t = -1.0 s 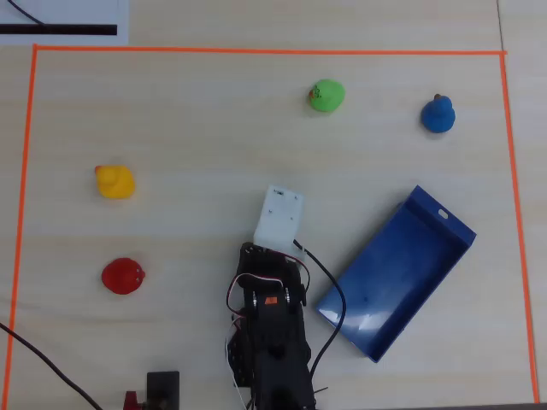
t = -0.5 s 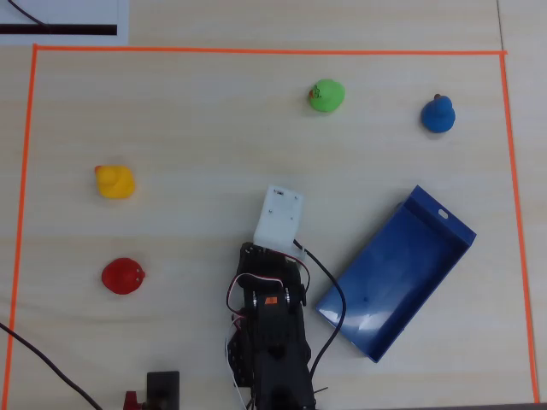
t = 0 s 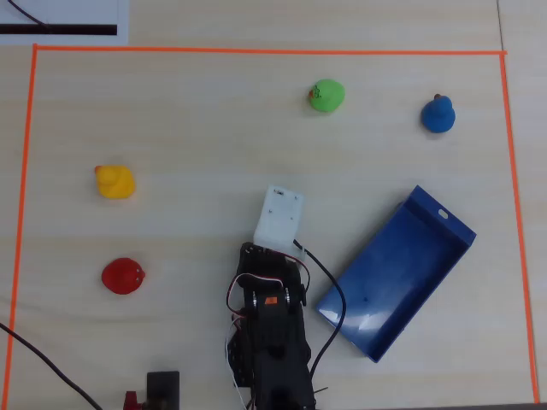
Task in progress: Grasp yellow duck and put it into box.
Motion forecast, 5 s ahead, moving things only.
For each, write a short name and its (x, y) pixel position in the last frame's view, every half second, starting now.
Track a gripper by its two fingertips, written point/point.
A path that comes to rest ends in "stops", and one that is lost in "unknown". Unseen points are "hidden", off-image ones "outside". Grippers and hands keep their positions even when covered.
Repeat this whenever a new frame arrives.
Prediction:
black robot gripper: (270, 226)/(278, 228) (270, 226)/(278, 228) (266, 226)/(274, 228) (259, 220)/(273, 222) (237, 179)/(273, 182) (208, 123)/(247, 121) (148, 173)/(187, 152) (90, 214)/(133, 174) (79, 201)/(126, 163) (66, 194)/(119, 156) (65, 195)/(114, 159)

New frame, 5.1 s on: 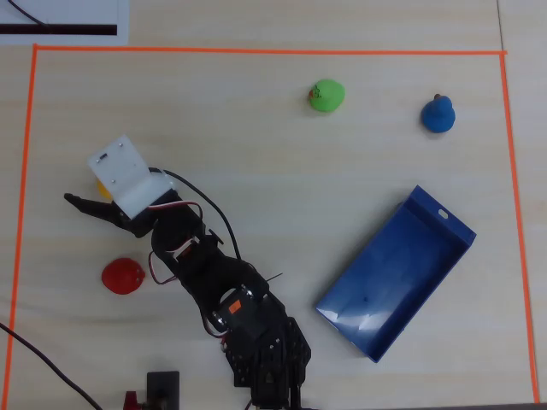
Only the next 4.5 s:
yellow rubber duck: (115, 182) (115, 182) (115, 182) (115, 182) hidden hidden hidden hidden hidden (397, 237)
black robot gripper: (65, 196)/(114, 160) (73, 198)/(116, 166) (77, 190)/(117, 163) (85, 189)/(117, 166) (101, 182)/(117, 168) (243, 142)/(263, 139) (372, 172)/(391, 181) (407, 204)/(425, 218) (404, 212)/(424, 226) (357, 165)/(394, 189)

